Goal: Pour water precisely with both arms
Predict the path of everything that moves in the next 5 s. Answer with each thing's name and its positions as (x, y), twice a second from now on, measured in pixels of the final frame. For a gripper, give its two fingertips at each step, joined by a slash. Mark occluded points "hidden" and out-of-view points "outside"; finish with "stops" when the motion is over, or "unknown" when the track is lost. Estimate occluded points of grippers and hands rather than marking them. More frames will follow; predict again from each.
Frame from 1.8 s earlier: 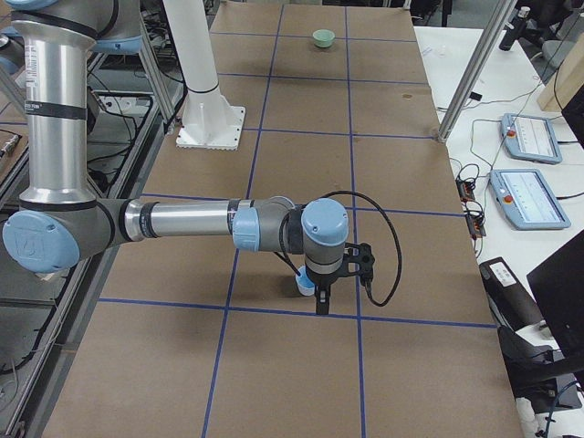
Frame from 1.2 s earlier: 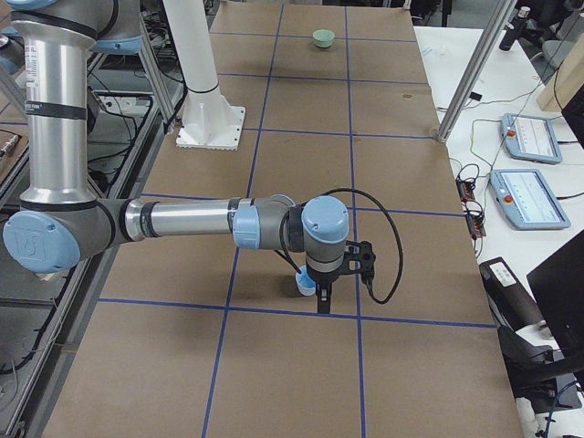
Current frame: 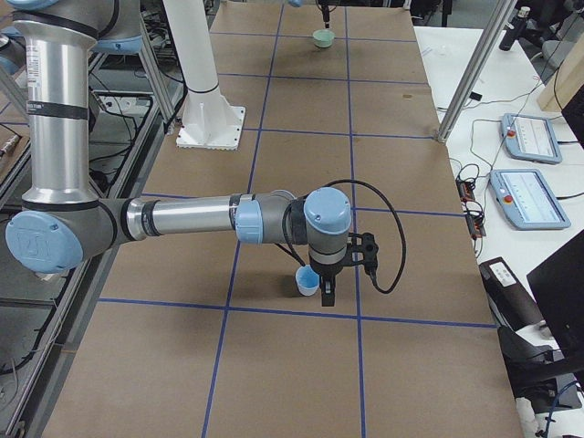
light green bowl: (323, 38) (323, 38) (325, 40) (333, 39) (346, 46) (359, 58) (341, 96) (334, 117) (330, 127) stops
robot's left gripper: (327, 20)/(328, 27) (326, 28)/(327, 34) (326, 34)/(326, 36) (328, 36)/(328, 36) (350, 30)/(350, 30) (355, 51)/(355, 51) (338, 88)/(338, 88) (329, 111)/(329, 112) (326, 119)/(327, 121) (325, 112)/(332, 120) (343, 76)/(351, 84)
robot's right gripper: (326, 267)/(327, 300) (328, 263)/(328, 296) (328, 261)/(328, 293) (328, 260)/(328, 293) (328, 260)/(328, 293) (328, 259)/(328, 292) (326, 260)/(327, 292) (326, 260)/(327, 292) (326, 259)/(327, 292) (325, 260)/(325, 292) (318, 245)/(319, 276)

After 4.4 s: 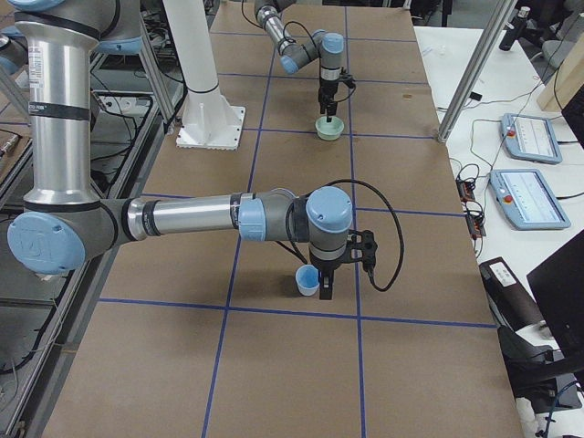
robot's left gripper: (325, 115)/(330, 122) (340, 84)/(348, 92) (347, 59)/(355, 67) stops
robot's right gripper: (325, 260)/(325, 292) (322, 249)/(323, 282) (299, 231)/(295, 258) (286, 247)/(274, 272) (289, 258)/(273, 283) (301, 250)/(285, 271) (302, 252)/(287, 272) (305, 252)/(290, 271) (306, 262)/(292, 281) (308, 272)/(294, 290) (309, 275)/(295, 293)

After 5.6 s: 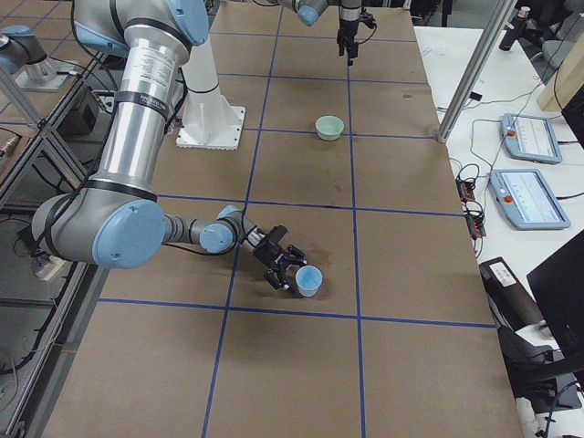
light blue cup: (308, 280) (308, 280) (308, 280) (308, 281) (308, 282) (310, 283) (313, 282) (322, 269) (338, 240) (349, 211) (349, 181)
robot's right gripper: (310, 274)/(297, 292) (311, 273)/(298, 292) (312, 274)/(299, 293) (315, 277)/(301, 295) (317, 281)/(303, 299) (320, 283)/(306, 301) (322, 283)/(309, 300) (332, 276)/(321, 290) (348, 242)/(342, 258) (359, 213)/(356, 229) (353, 180)/(359, 196)

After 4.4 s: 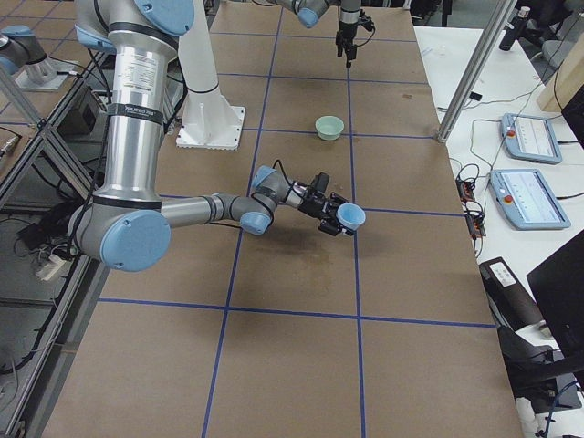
light blue cup: (349, 217) (349, 187) (348, 158) (346, 128) (337, 125) (330, 122) (325, 119) (320, 120) (315, 121) (311, 124) (310, 126)
robot's left gripper: (341, 57)/(349, 67) (342, 56)/(350, 66) (346, 51)/(353, 61) (350, 47)/(356, 56) (352, 44)/(358, 53) stops
robot's right gripper: (358, 219)/(354, 235) (355, 188)/(358, 204) (349, 147)/(359, 160) (341, 128)/(352, 139) (332, 129)/(344, 138) (325, 121)/(336, 130) (323, 118)/(335, 125) (319, 117)/(331, 122) (313, 122)/(324, 126) (307, 127)/(318, 132) (308, 125)/(319, 131)

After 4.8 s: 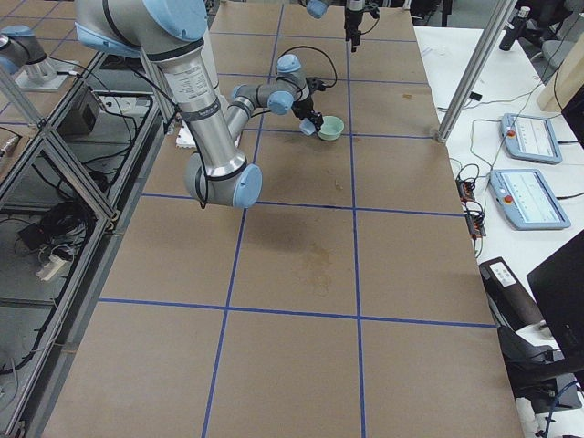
light blue cup: (309, 126) (311, 126) (312, 126) (314, 121) (317, 117) (322, 108) (334, 106) (347, 135) (352, 172) (356, 209) (357, 236)
robot's right gripper: (307, 126)/(318, 131) (309, 127)/(321, 132) (310, 125)/(321, 131) (311, 123)/(324, 128) (313, 120)/(325, 125) (317, 110)/(329, 117) (330, 105)/(340, 113) (351, 136)/(354, 145) (366, 179)/(362, 191) (370, 217)/(360, 230) (369, 243)/(357, 256)

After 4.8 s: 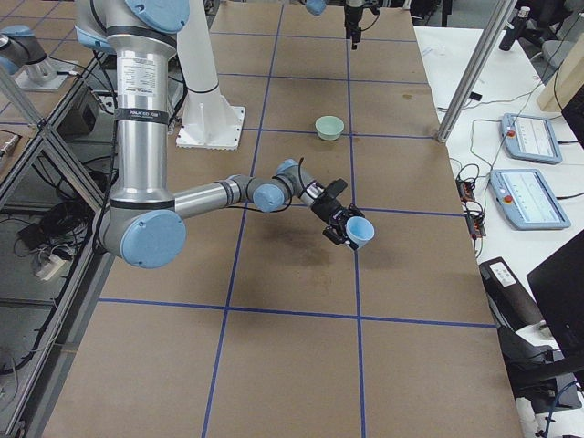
light blue cup: (359, 233) (354, 242) (348, 251) (343, 260) (338, 262) (333, 264) (330, 267) (327, 268) stops
robot's right gripper: (370, 235)/(358, 248) (365, 250)/(352, 263) (358, 258)/(346, 271) (355, 264)/(343, 276) (351, 265)/(339, 278) (345, 267)/(333, 280) (340, 270)/(328, 283) (337, 272)/(326, 285) (337, 273)/(325, 286) (337, 271)/(323, 287) (337, 268)/(321, 286)

